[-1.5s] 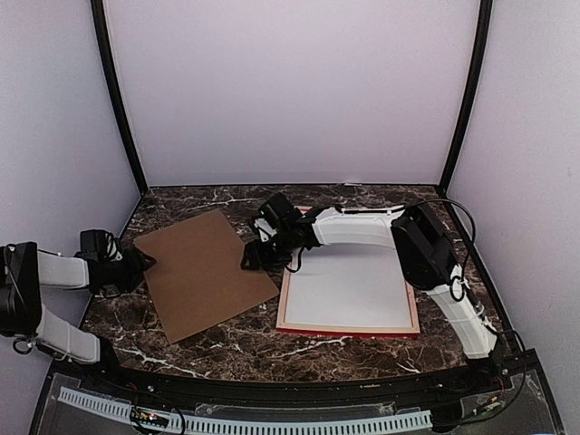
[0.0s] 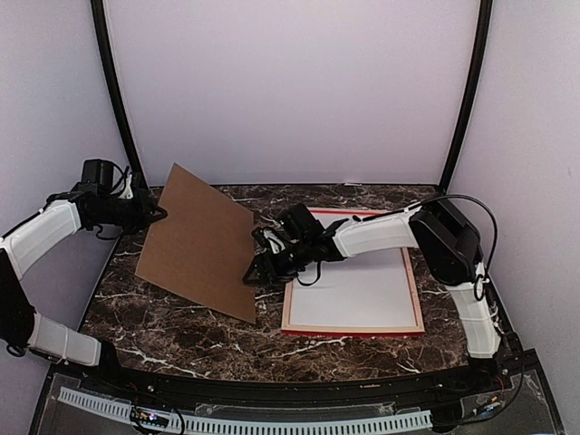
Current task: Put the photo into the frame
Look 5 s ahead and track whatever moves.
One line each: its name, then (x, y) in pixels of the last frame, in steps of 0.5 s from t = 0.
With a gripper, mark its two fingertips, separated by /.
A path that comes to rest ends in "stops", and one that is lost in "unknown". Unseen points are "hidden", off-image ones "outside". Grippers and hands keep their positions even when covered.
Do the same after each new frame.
brown backing board: (209, 237) (205, 234) (201, 232) (213, 235) (226, 237) (247, 235) (276, 232) (294, 239) (288, 260) (285, 270) (285, 270)
robot's left gripper: (165, 215)/(165, 214) (155, 193)/(156, 193) (164, 200)/(164, 199) (168, 203)/(170, 201) (180, 201)/(185, 197) (214, 197)/(220, 191) (263, 188)/(271, 179) (294, 198)/(304, 188) (297, 198)/(306, 190) (262, 240)/(279, 236) (224, 275)/(243, 269)
robot's right gripper: (246, 281)/(261, 281) (260, 251)/(276, 252) (267, 259)/(284, 260) (264, 257)/(281, 259) (264, 257)/(281, 259) (275, 247)/(292, 250) (301, 198)/(319, 204) (316, 171)/(333, 182) (320, 181)/(332, 190) (329, 225)/(344, 232) (331, 261)/(348, 265)

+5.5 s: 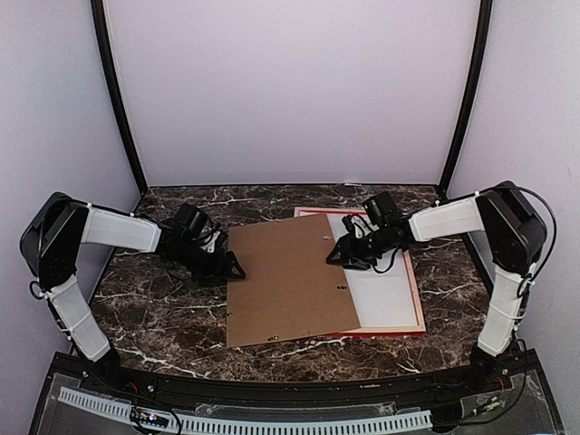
brown backing board: (285, 270) (287, 269) (288, 266) (289, 260) (325, 233) (379, 211) (393, 205) (381, 212) (369, 218) (350, 226) (311, 242)
red-edged wooden picture frame: (349, 263) (349, 263) (349, 263) (349, 263) (349, 263) (349, 263) (345, 264) (327, 268) (310, 273) (295, 277) (295, 279)
robot's left gripper: (226, 282)/(244, 276) (231, 280)/(247, 272) (232, 277)/(248, 269) (234, 275)/(250, 267) (234, 252)/(256, 243) (266, 241)/(289, 240) (278, 260)/(296, 262) (286, 260)/(296, 261) (271, 261)/(277, 261) (227, 276)/(233, 275) (226, 286)/(239, 282)
robot's right gripper: (328, 261)/(341, 265) (334, 259)/(340, 263) (335, 261)/(339, 265) (334, 253)/(335, 253) (366, 224)/(366, 224) (435, 207)/(435, 208) (443, 204)/(443, 204) (441, 209)/(441, 210) (433, 212)/(433, 212) (397, 220)/(397, 221) (359, 234)/(359, 235)

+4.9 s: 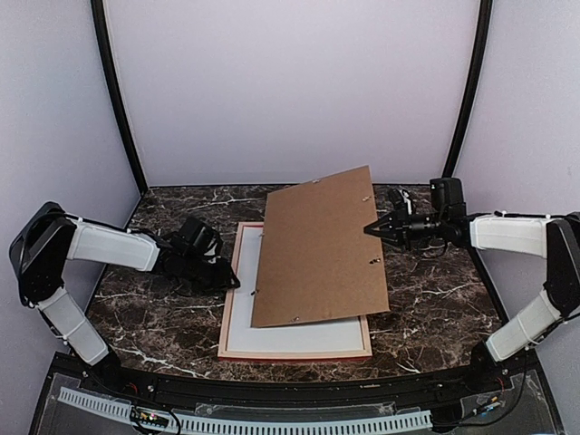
brown backing board: (315, 240) (293, 248) (293, 266) (294, 269) (293, 270) (291, 270) (290, 271) (289, 273) stops
robot's left gripper: (228, 288)/(239, 284) (201, 262)/(221, 257) (192, 234)/(217, 230) (198, 239)/(223, 237) (210, 239)/(234, 237) (217, 247)/(240, 245) (219, 251)/(241, 249) (220, 249)/(243, 247) (220, 247)/(243, 246) (221, 249)/(244, 248) (232, 253)/(254, 252)
robot's right gripper: (365, 231)/(365, 232) (344, 238)/(344, 239) (342, 256)/(342, 256) (342, 261)/(343, 262) (341, 262)/(341, 263) (339, 263)/(339, 264) (337, 261)/(338, 263) (335, 261)/(339, 267) (330, 266)/(335, 272) stops

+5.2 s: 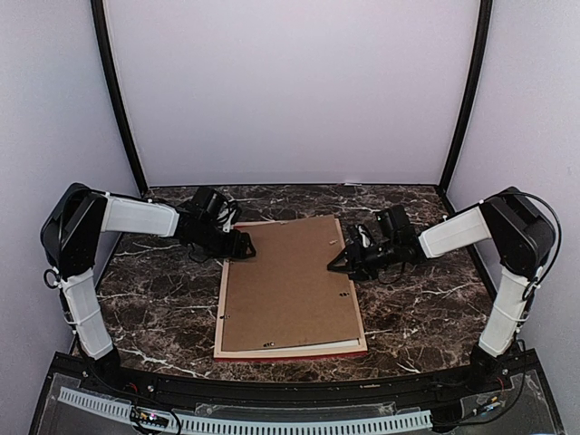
robot's left gripper: (233, 254)/(254, 253) (231, 261)/(253, 259) (231, 267)/(252, 264) (224, 269)/(247, 267) (219, 300)/(243, 302) (222, 316)/(247, 319) (225, 318)/(249, 322) (225, 327)/(248, 331) (217, 302)/(245, 307) (212, 294)/(240, 295) (213, 291)/(240, 293)
robot's right gripper: (328, 268)/(335, 274) (328, 268)/(335, 274) (328, 268)/(335, 274) (328, 268)/(335, 274) (328, 268)/(335, 274) (328, 269)/(335, 274) (329, 268)/(336, 274) (328, 268)/(335, 273) (326, 269)/(333, 274) (322, 274)/(331, 280) (316, 272)/(329, 278)

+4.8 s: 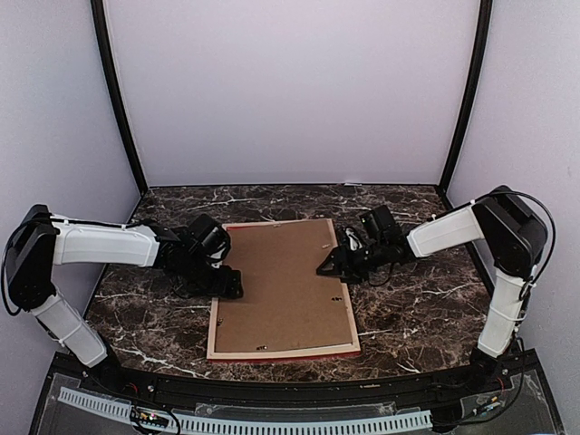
robot's left gripper: (214, 292)/(241, 293) (212, 289)/(240, 291) (244, 274)/(270, 276) (262, 279)/(286, 282) (261, 280)/(285, 283) (258, 282)/(282, 285) (250, 278)/(275, 282) (212, 252)/(238, 254) (202, 261)/(228, 265) (211, 264)/(230, 267) (215, 265)/(225, 266)
robot's right gripper: (317, 272)/(329, 279) (316, 272)/(330, 278) (315, 272)/(330, 278) (315, 272)/(330, 277) (316, 272)/(332, 276) (323, 264)/(341, 268) (328, 262)/(346, 264) (333, 267)/(343, 267) stops

